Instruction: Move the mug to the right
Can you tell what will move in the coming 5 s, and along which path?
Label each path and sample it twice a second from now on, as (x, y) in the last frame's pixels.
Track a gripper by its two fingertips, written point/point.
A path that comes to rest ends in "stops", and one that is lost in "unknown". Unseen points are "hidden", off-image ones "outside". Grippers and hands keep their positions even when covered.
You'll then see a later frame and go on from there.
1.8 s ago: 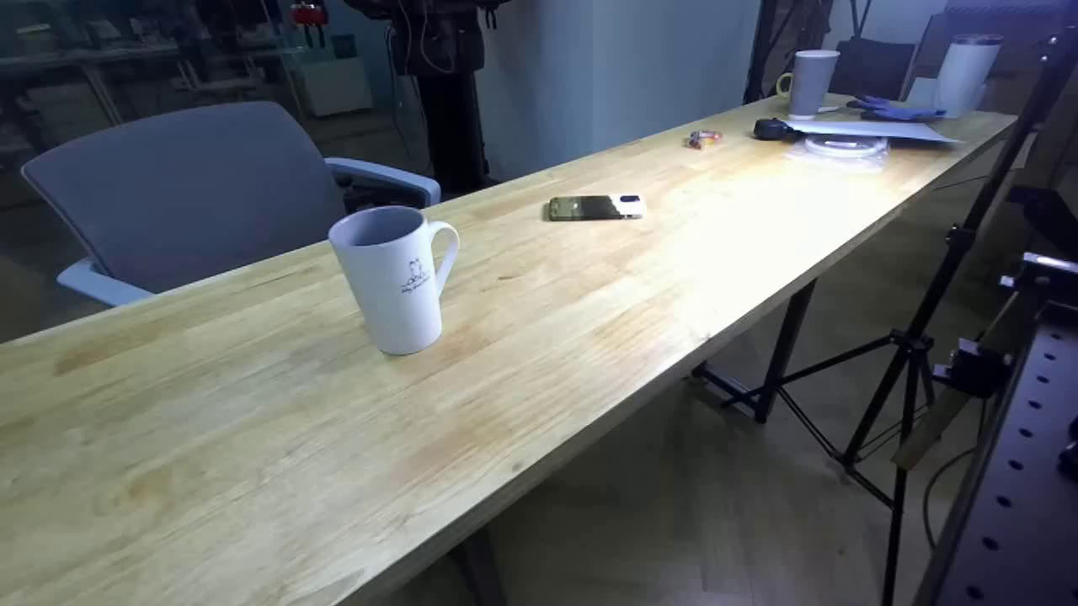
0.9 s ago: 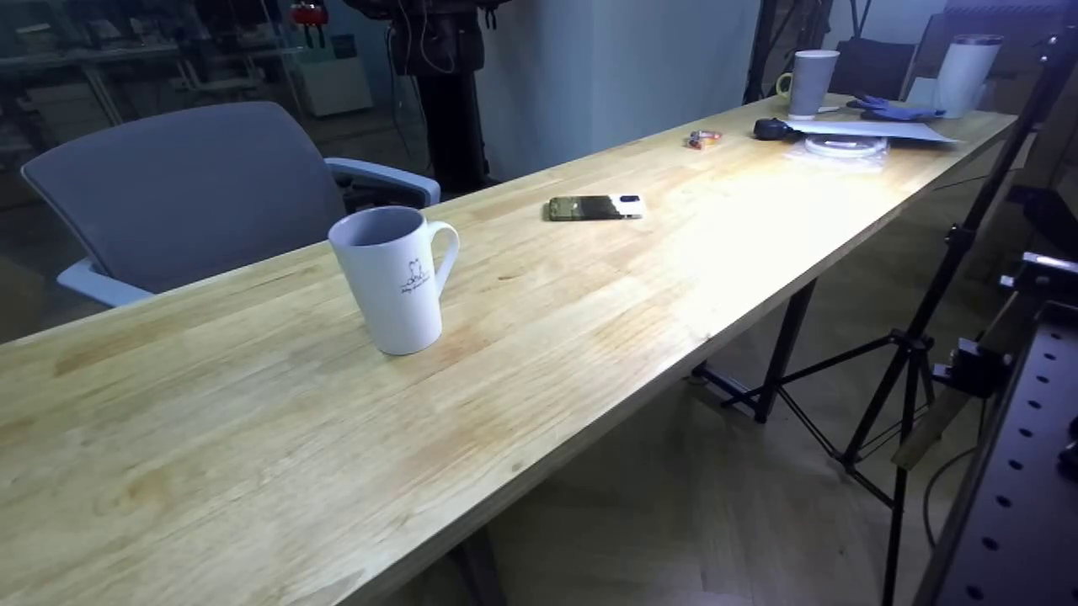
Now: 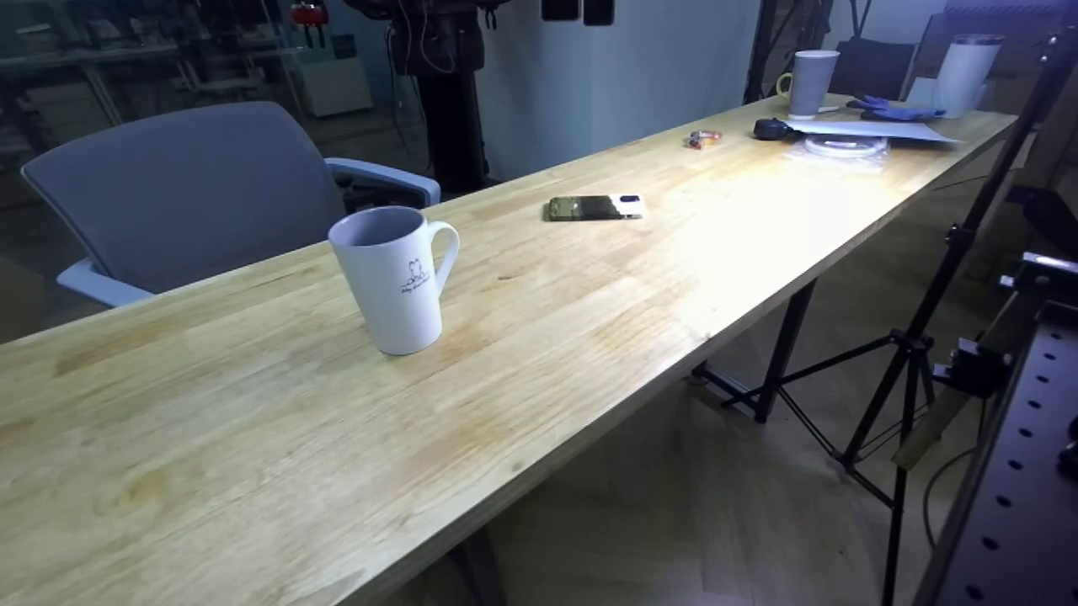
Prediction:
gripper: (598, 23)/(566, 19) (597, 20)/(565, 17) (568, 56)/(536, 60) (486, 100)/(444, 122) (405, 130)/(347, 161) (354, 158)/(290, 193) (356, 165)/(294, 201) (360, 178)/(299, 217) (372, 201)/(320, 245) (388, 227)/(346, 274) (409, 242)/(373, 291)

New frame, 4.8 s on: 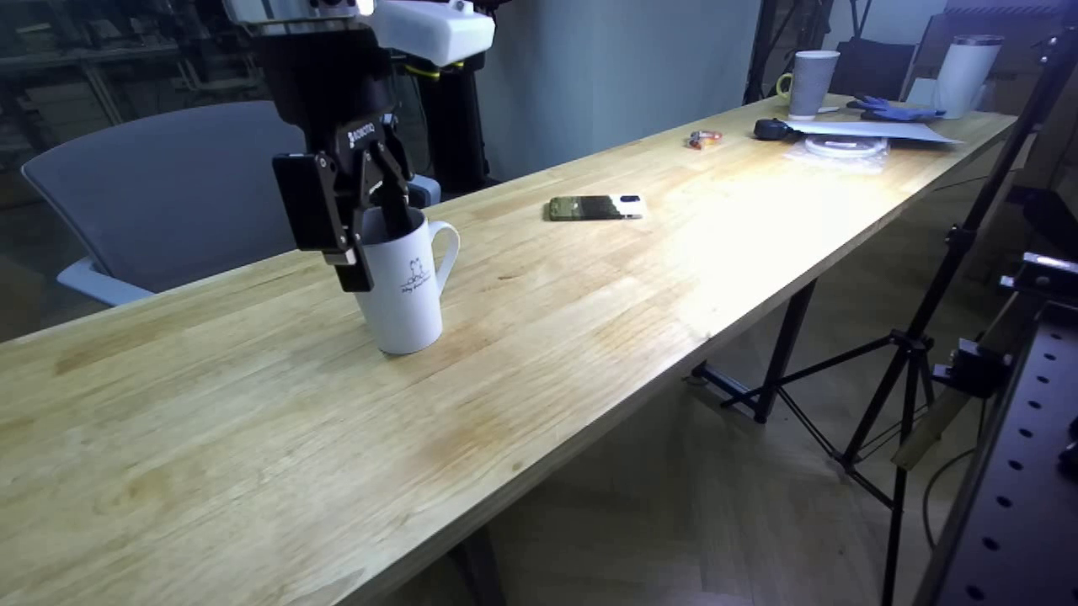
white mug with printed logo: (392, 279) (409, 278) (425, 277) (434, 272) (438, 266) (440, 256) (433, 232) (419, 209) (387, 196) (362, 202) (397, 213)
gripper: (400, 239)/(363, 287) (416, 239)/(381, 288) (425, 242)/(392, 294) (427, 257)/(396, 307) (429, 270)/(416, 293) (433, 291)/(430, 296) (425, 266)/(421, 271) (406, 235)/(401, 239) (373, 220)/(369, 224) (357, 224)/(355, 227) (413, 235)/(415, 238)

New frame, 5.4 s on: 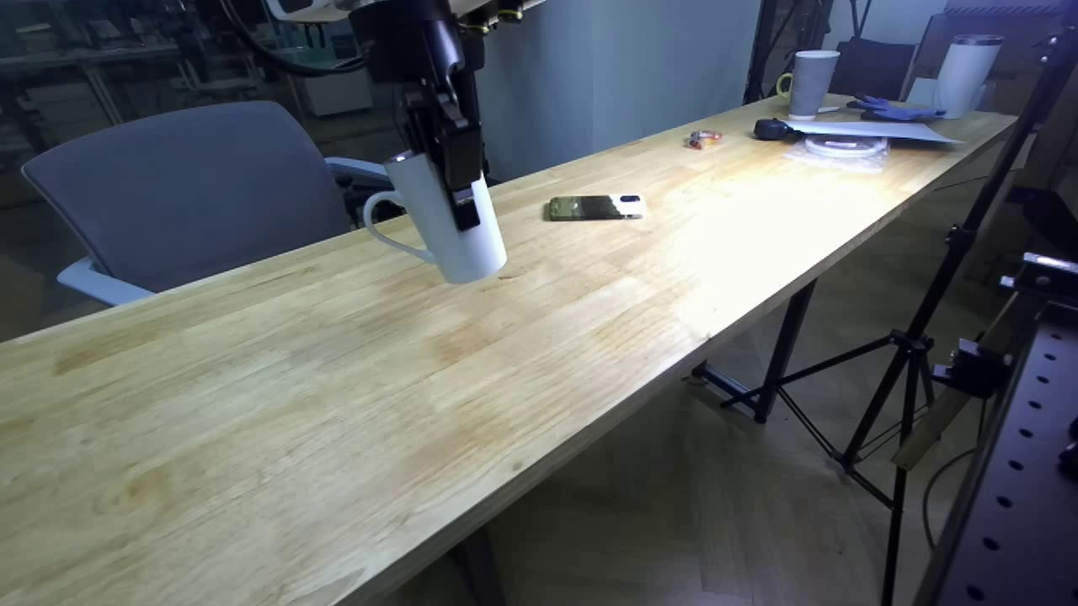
white mug with printed logo: (445, 215) (456, 201) (507, 181) (560, 174) (603, 173) (639, 168) (666, 167) (681, 178) (689, 194) stops
gripper: (465, 226)/(469, 227) (477, 214)/(480, 216) (525, 193)/(529, 194) (583, 184)/(587, 185) (622, 186)/(626, 187) (664, 186)/(668, 188) (684, 181)/(687, 184) (700, 195)/(703, 198) (706, 208)/(709, 211) (710, 219)/(713, 222) (703, 205)/(720, 221)

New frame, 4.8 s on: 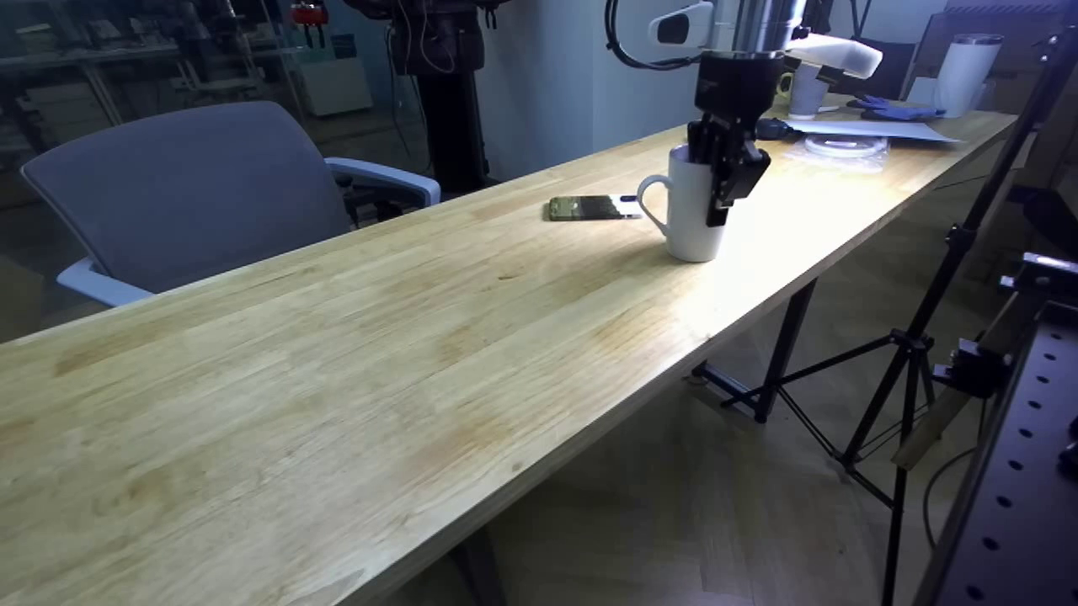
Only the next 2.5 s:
gripper: (707, 213)/(717, 223) (698, 193)/(723, 219) (688, 176)/(713, 209) (687, 170)/(707, 203) (688, 164)/(702, 195) (683, 146)/(690, 177)

